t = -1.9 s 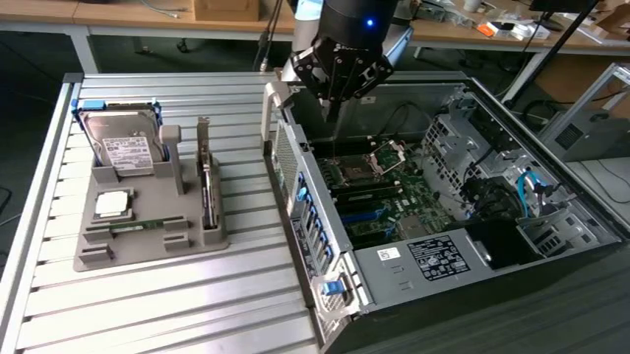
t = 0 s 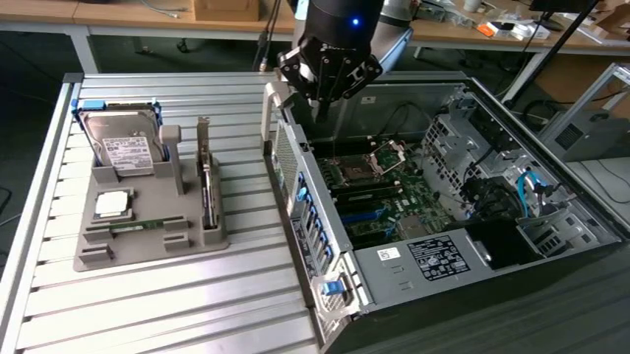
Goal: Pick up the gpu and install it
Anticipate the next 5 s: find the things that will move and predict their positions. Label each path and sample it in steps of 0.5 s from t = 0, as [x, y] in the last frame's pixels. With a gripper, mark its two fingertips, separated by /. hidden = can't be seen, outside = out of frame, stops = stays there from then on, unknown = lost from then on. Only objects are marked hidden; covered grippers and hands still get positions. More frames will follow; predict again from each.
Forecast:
gripper: [319, 117]/[319, 117] [317, 117]/[317, 117] [316, 117]/[316, 118] [315, 118]/[314, 118] [314, 118]/[313, 118] [313, 118]/[312, 118] [312, 118]/[311, 118] [311, 118]/[310, 118] [310, 118]/[309, 118] stops

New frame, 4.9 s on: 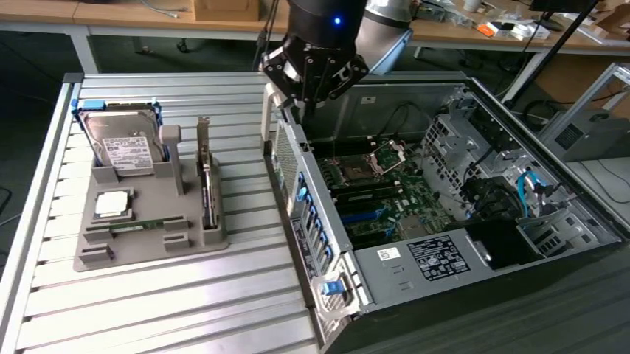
gripper: [306, 118]/[305, 118] [304, 118]/[303, 118] [302, 118]/[302, 118] [300, 118]/[300, 118] [299, 118]/[299, 118] [298, 118]/[298, 118] [297, 119]/[296, 119] stops

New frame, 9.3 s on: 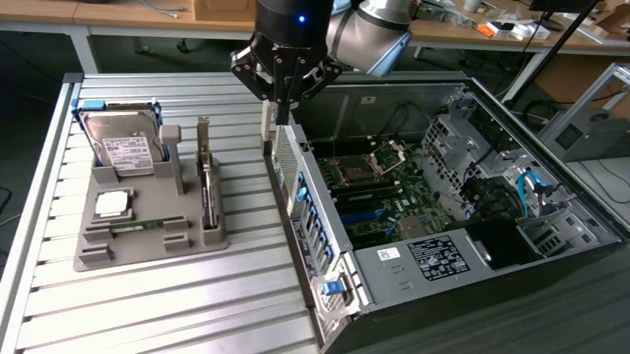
gripper: [281, 119]/[280, 119] [280, 120]/[279, 120] [278, 120]/[278, 120] [277, 120]/[277, 120] [277, 120]/[276, 120] [276, 120]/[276, 120] [275, 120]/[274, 120] [274, 120]/[273, 120] [271, 120]/[271, 120] stops

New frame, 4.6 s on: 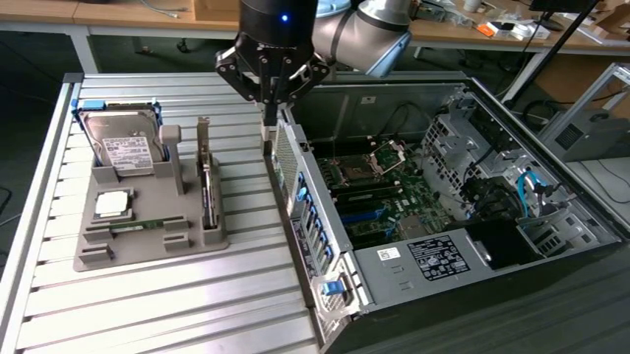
gripper: [269, 120]/[268, 120] [267, 120]/[267, 120] [266, 120]/[266, 120] [265, 120]/[265, 120] [264, 120]/[264, 120] [262, 120]/[262, 120] [260, 121]/[260, 121] [257, 121]/[257, 121] [255, 121]/[255, 121] stops

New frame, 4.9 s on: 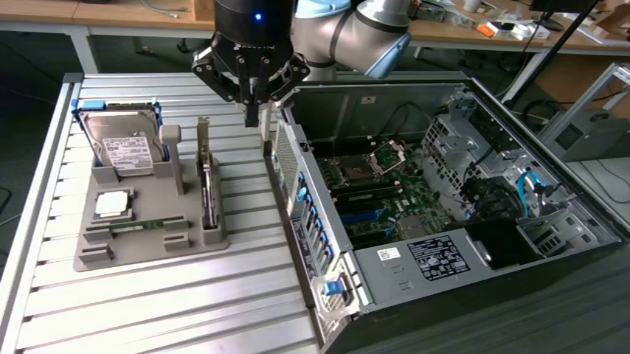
gripper: [251, 121]/[251, 121] [248, 121]/[248, 121] [245, 121]/[244, 121] [242, 122]/[241, 122] [236, 122]/[236, 122] [232, 122]/[231, 122] [228, 122]/[228, 122] [226, 122]/[226, 122] stops

